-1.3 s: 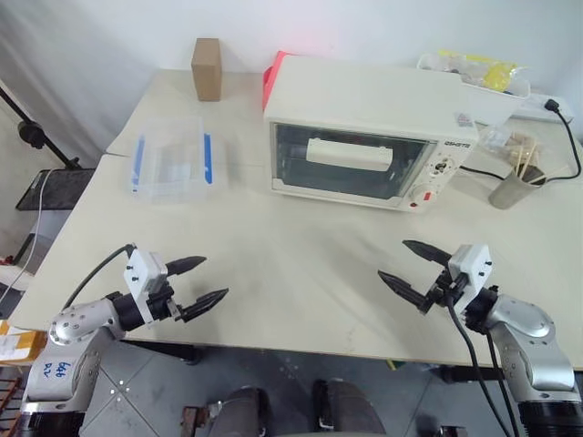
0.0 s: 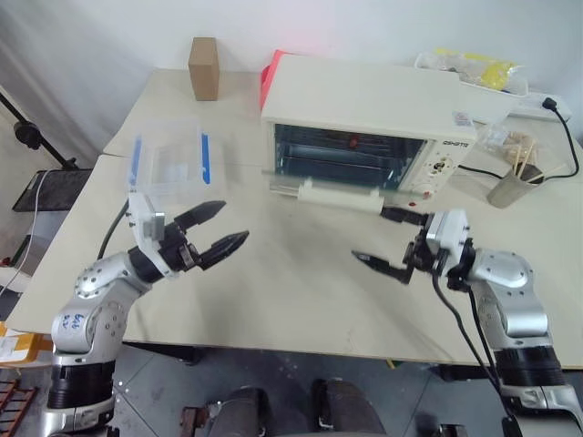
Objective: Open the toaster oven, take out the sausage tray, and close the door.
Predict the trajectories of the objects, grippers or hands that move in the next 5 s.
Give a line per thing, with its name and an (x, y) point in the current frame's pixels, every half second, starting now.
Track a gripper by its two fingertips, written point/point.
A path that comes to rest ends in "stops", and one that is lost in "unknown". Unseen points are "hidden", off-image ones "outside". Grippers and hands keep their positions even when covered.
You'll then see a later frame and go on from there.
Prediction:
glass toaster oven door with white handle: (343, 188) (338, 206) (332, 218) (327, 231) stops
metal tray with wire rack: (346, 136) (346, 136) (346, 136) (346, 136) (346, 136) (346, 136) (338, 136) (333, 136) (335, 161) (336, 191) (325, 200)
red sausage: (353, 130) (353, 130) (353, 130) (353, 130) (353, 130) (353, 130) (345, 130) (343, 132) (350, 163) (352, 191) (341, 198)
left gripper: (226, 202)/(250, 232) (237, 170)/(246, 180) (264, 197)/(269, 203) (291, 223)/(291, 226) (264, 222)/(276, 236) (234, 219)/(261, 247) (259, 172)/(285, 202) (271, 142)/(294, 168) (275, 139)/(297, 162) (262, 170)/(280, 185) (267, 188)/(274, 197)
right gripper: (373, 210)/(351, 251) (379, 225)/(359, 269) (421, 234)/(392, 272) (464, 243)/(425, 275) (394, 185)/(373, 209) (326, 143)/(326, 152) (316, 145)/(317, 149) (312, 147)/(313, 150) (315, 182)/(318, 188) (317, 214)/(320, 220) (308, 224)/(312, 231)

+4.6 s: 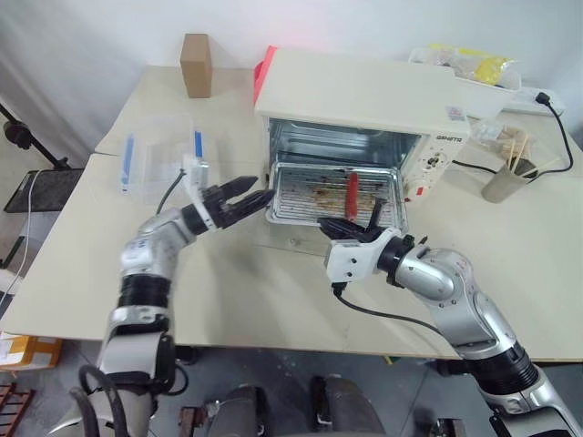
glass toaster oven door with white handle: (327, 231) (327, 231) (327, 231) (327, 231) (327, 231) (327, 231) (331, 223) (344, 193) (356, 163) (354, 163) (347, 164)
metal tray with wire rack: (336, 197) (322, 201) (311, 205) (300, 214) (263, 219) (203, 222) (186, 224) (248, 231) (310, 238) (321, 252) (318, 263)
red sausage: (352, 196) (339, 199) (326, 203) (302, 214) (255, 221) (186, 236) (167, 246) (221, 246) (275, 247) (322, 254) (351, 261)
left gripper: (259, 178)/(276, 191) (269, 191)/(273, 199) (270, 202)/(267, 207) (257, 218)/(254, 222) (219, 232)/(216, 237) (171, 244)/(170, 249) (160, 252)/(161, 256) (214, 249)/(213, 253) (268, 246)/(265, 250) (262, 251)/(265, 260) (237, 256)/(248, 269)
right gripper: (317, 219)/(320, 226) (306, 226)/(309, 232) (305, 228)/(307, 238) (331, 222)/(326, 243) (401, 232)/(394, 247) (400, 269)/(399, 271) (380, 256)/(377, 262) (396, 259)/(388, 286) (413, 263)/(398, 310) (440, 267)/(422, 313) (451, 268)/(433, 314)

